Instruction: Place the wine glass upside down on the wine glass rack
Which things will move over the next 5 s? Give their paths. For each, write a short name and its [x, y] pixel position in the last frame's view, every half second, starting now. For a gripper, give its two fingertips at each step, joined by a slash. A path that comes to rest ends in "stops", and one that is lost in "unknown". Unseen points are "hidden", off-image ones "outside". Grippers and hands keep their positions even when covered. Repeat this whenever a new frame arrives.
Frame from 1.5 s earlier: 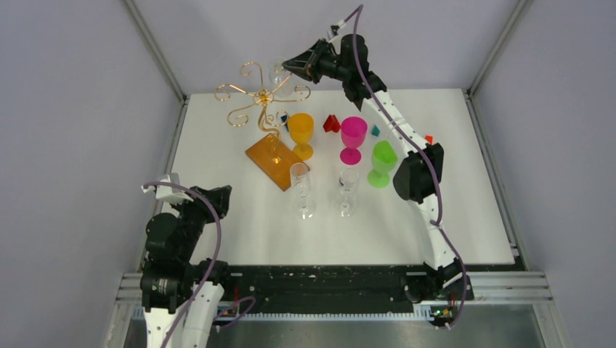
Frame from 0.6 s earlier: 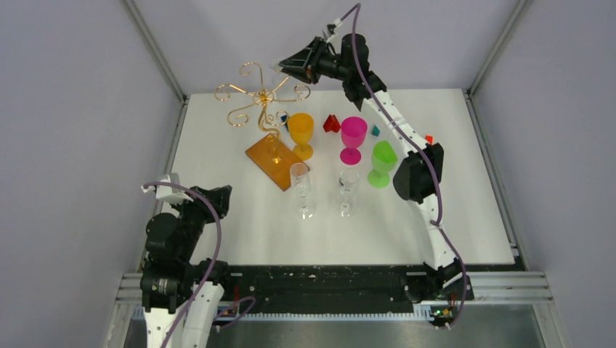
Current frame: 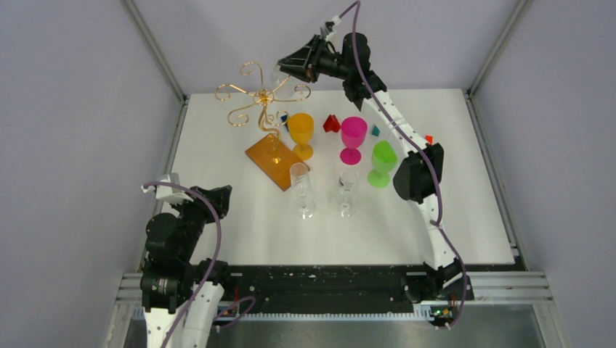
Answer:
green wine glass: [383, 162] [383, 162] [383, 162] [383, 162] [383, 162] [383, 162] [383, 162] [389, 160] [408, 124] [345, 133] [287, 149]
robot's left gripper: [220, 187]/[229, 184] [220, 187]/[229, 184] [220, 187]/[229, 185] [221, 187]/[229, 185] [221, 188]/[230, 185] [222, 188]/[232, 184] [223, 188]/[233, 184] [223, 186]/[233, 183] [224, 172]/[232, 170] [233, 152]/[241, 151] [237, 157]/[244, 156]
robot's right gripper: [278, 64]/[280, 68] [278, 60]/[279, 64] [293, 54]/[294, 58] [349, 52]/[352, 56] [375, 106]/[386, 110] [405, 141]/[423, 145] [396, 157]/[410, 160] [406, 155]/[406, 155] [448, 101]/[448, 101] [346, 127]/[346, 127] [308, 136]/[308, 136]

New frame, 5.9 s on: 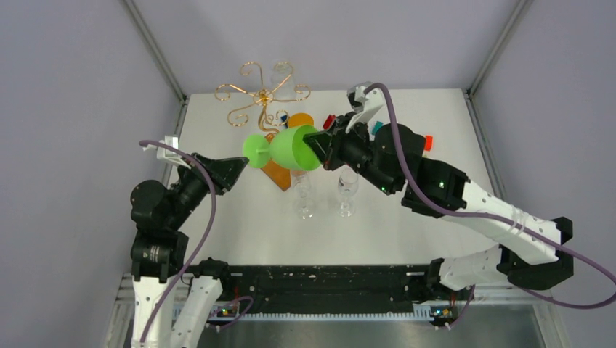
green wine glass: [285, 149] [281, 159] [277, 168] [273, 174] [271, 183] [273, 199] [268, 210] [259, 212] [258, 216] stops
robot's left gripper: [241, 157]/[247, 156] [246, 158]/[246, 158] [246, 159]/[248, 158] [248, 158]/[248, 158] [241, 148]/[241, 148] [240, 150]/[240, 150] [251, 179]/[251, 179] [256, 193]/[256, 193] [257, 199]/[257, 199] stops
robot's right gripper: [306, 137]/[306, 137] [290, 156]/[290, 156] [293, 154]/[293, 154] [294, 162]/[303, 154] [345, 156]/[357, 146] [347, 146]/[363, 140] [317, 159]/[333, 152] [287, 178]/[296, 177] [259, 187]/[267, 190] [268, 177]/[274, 180] [256, 192]/[260, 193]

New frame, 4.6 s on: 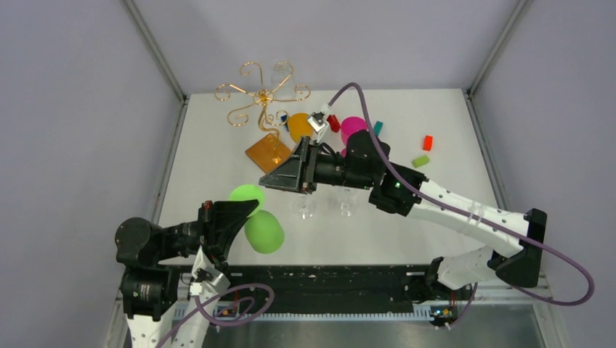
green wine glass: [258, 220] [259, 220] [258, 216] [289, 172] [328, 117] [350, 79] [330, 83] [311, 87] [298, 93] [292, 100] [299, 99]
robot's left gripper: [259, 202]/[259, 202] [261, 202]/[261, 202] [261, 202]/[261, 202] [260, 192]/[268, 225] [241, 174]/[265, 210] [193, 171]/[220, 166] [192, 181]/[218, 171] [194, 181]/[220, 172] [198, 182]/[223, 173] [202, 182]/[227, 175] [208, 182]/[233, 177]
robot's right gripper: [262, 181]/[266, 183] [257, 194]/[259, 195] [254, 195]/[254, 195] [270, 164]/[270, 164] [356, 87]/[356, 87] [351, 63]/[351, 63] [333, 63]/[333, 63] [307, 70]/[307, 70] [297, 75]/[297, 75] [291, 86]/[291, 86] [307, 86]/[307, 86]

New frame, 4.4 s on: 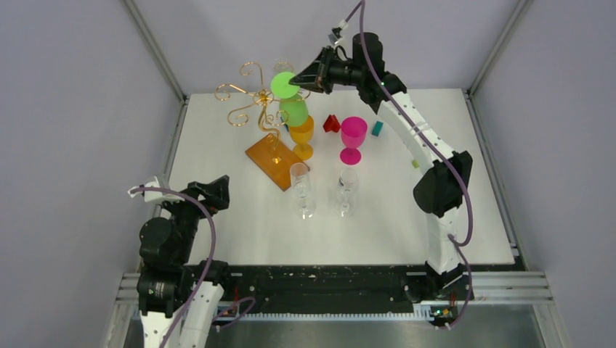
green wine glass: [291, 100] [298, 99] [306, 98] [308, 99] [307, 101] [306, 103] [303, 107] stops
robot's left gripper: [200, 182]/[226, 174] [207, 182]/[232, 177] [210, 182]/[235, 177] [210, 182]/[235, 177] [210, 183]/[235, 178] [211, 184]/[236, 180] stops
robot's right gripper: [289, 84]/[289, 84] [303, 87]/[303, 87] [314, 80]/[314, 80] [308, 79]/[308, 79] [306, 77]/[307, 80] [304, 76]/[304, 76] [301, 74]/[302, 76] [298, 71]/[301, 77] [313, 63]/[318, 73] [340, 76]/[347, 84] [316, 106]/[325, 110]

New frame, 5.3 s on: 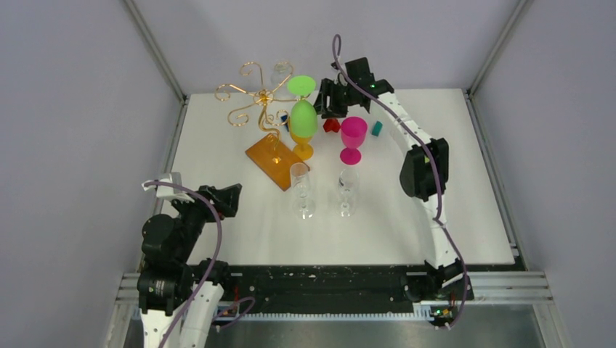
orange wine glass: [301, 135] [301, 135] [301, 135] [310, 132] [313, 127] [321, 122] [326, 119] [334, 111] [354, 80] [379, 71] [314, 129]
robot's left gripper: [215, 186]/[239, 183] [215, 186]/[239, 183] [215, 186]/[239, 183] [215, 186]/[239, 183] [215, 186]/[239, 183] [215, 186]/[239, 183] [215, 186]/[239, 182] [213, 186]/[237, 182] [203, 182]/[230, 178] [198, 170]/[221, 168] [208, 161]/[221, 161]
robot's right gripper: [309, 115]/[320, 118] [311, 119]/[320, 121] [312, 120]/[316, 120] [319, 121]/[321, 121] [324, 118]/[325, 118] [332, 112]/[332, 112] [338, 110]/[338, 110] [348, 104]/[348, 104] [371, 75]/[371, 75] [408, 61]/[408, 61] [338, 114]/[338, 113]

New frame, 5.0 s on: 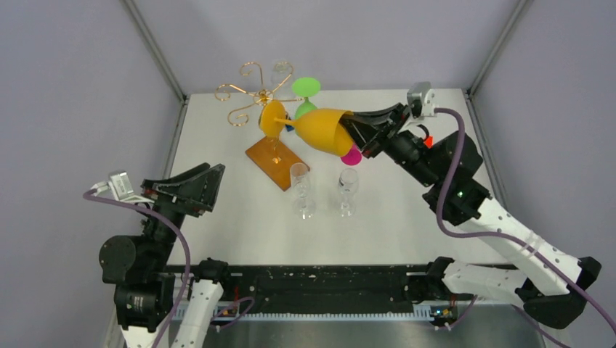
orange wine glass: [314, 129] [315, 124] [290, 132] [259, 145] [250, 146] [239, 145] [220, 139] [211, 143] [228, 153] [242, 149] [247, 137]
robot's left gripper: [208, 161]/[221, 162] [203, 146]/[191, 143] [210, 144]/[178, 136] [201, 146]/[171, 142] [193, 146]/[180, 145] [188, 152]/[188, 152] [175, 151]/[175, 151] [175, 153]/[175, 153] [223, 158]/[223, 158] [240, 137]/[240, 137] [244, 121]/[244, 121]
robot's right gripper: [339, 113]/[339, 113] [347, 108]/[348, 108] [312, 112]/[312, 112] [278, 125]/[278, 124] [265, 126]/[265, 126] [263, 130]/[263, 130] [278, 146]/[282, 123] [350, 118]/[366, 98] [372, 119]/[389, 113] [391, 130]/[408, 126] [411, 127]/[426, 125]

